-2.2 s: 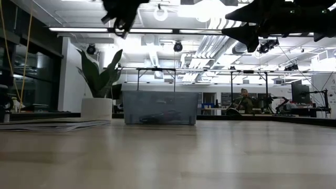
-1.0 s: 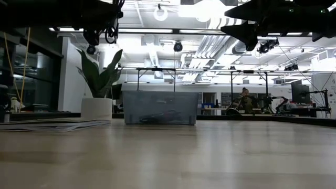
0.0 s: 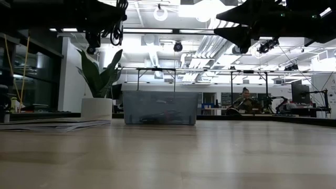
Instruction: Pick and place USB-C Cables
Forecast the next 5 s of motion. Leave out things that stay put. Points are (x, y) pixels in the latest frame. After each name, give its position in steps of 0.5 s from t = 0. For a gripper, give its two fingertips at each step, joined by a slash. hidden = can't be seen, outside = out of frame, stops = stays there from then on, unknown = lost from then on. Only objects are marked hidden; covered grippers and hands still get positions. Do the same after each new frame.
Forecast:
black coiled cable: (119, 22) (148, 42) (148, 59) (151, 76) (153, 95) (154, 108) (155, 110) stops
robot's left gripper: (127, 7)/(127, 6) (158, 34)/(158, 34) (155, 55)/(155, 55) (156, 63)/(157, 63) (160, 97)/(160, 97) (162, 106)/(162, 106) (161, 108)/(162, 108) (160, 108)/(163, 108) (159, 108)/(163, 108) (161, 106)/(166, 105) (167, 87)/(173, 85)

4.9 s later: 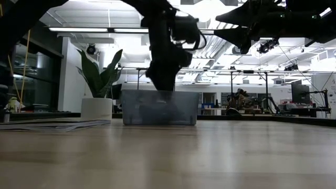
robot's left gripper: (164, 91)/(169, 89) (173, 65)/(179, 60) outside outside outside outside outside outside outside outside outside
robot's right gripper: (215, 19)/(213, 32) (215, 19)/(213, 32) (215, 17)/(213, 30) (215, 17)/(213, 30) (215, 16)/(214, 29) (217, 12)/(213, 26) (217, 17)/(213, 29) (215, 0)/(210, 16) outside/(231, 7) outside outside

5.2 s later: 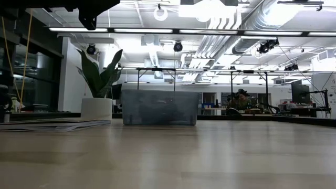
grey braided cable: hidden hidden hidden hidden hidden hidden hidden (232, 53) (185, 20) stops
robot's left gripper: outside outside outside outside outside outside outside outside (123, 6)/outside (125, 10)/outside (125, 10)/outside
robot's right gripper: outside outside outside outside outside outside outside (203, 44)/(202, 44) (180, 18)/(180, 18) stops

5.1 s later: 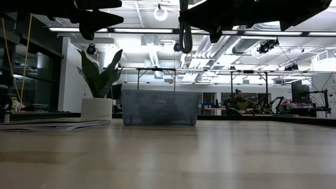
black coiled cable: (158, 111) (158, 111) (158, 111) (160, 111) (162, 112) (169, 112) (182, 113) (194, 113) (200, 113) stops
grey braided cable: (185, 19) (185, 19) (160, 22) (164, 52) (169, 83) (177, 102) (191, 106) (204, 109) (209, 111) stops
translucent grey plastic bin: (160, 108) (160, 108) (160, 108) (163, 108) (165, 108) (172, 108) (186, 108) (200, 108) (206, 108) stops
robot's left gripper: (125, 10)/outside (125, 2)/outside outside stops
robot's right gripper: (180, 17)/(180, 18) (179, 17)/(179, 17) (158, 24)/(158, 24) (152, 77)/(152, 77) (168, 100)/(168, 100) (178, 106)/(178, 106) (195, 112)/(195, 112) (212, 114)/(212, 114) stops

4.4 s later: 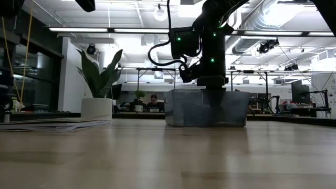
robot's right gripper: (213, 114)/(213, 114) (212, 115)/(214, 112) (213, 103)/(214, 100) (197, 34)/(198, 40) outside outside outside outside outside outside outside/(207, 1)

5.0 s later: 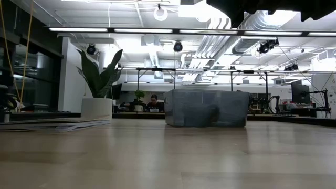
red coiled cable: hidden hidden hidden hidden hidden hidden (140, 17) (152, 18) (164, 19) (173, 19) (180, 19)
robot's left gripper: outside outside outside outside (102, 23)/(102, 23) outside outside (143, 1)/(143, 0) (170, 6)/(170, 6) outside (187, 1)/(187, 1)
robot's right gripper: outside/(207, 1) outside/(207, 1) outside/(207, 1) outside/(207, 1) outside/(207, 3) outside/(207, 5) outside/(206, 1) (203, 1)/(200, 16) (169, 15)/(168, 27) (168, 16)/(167, 28) (169, 11)/(167, 25)

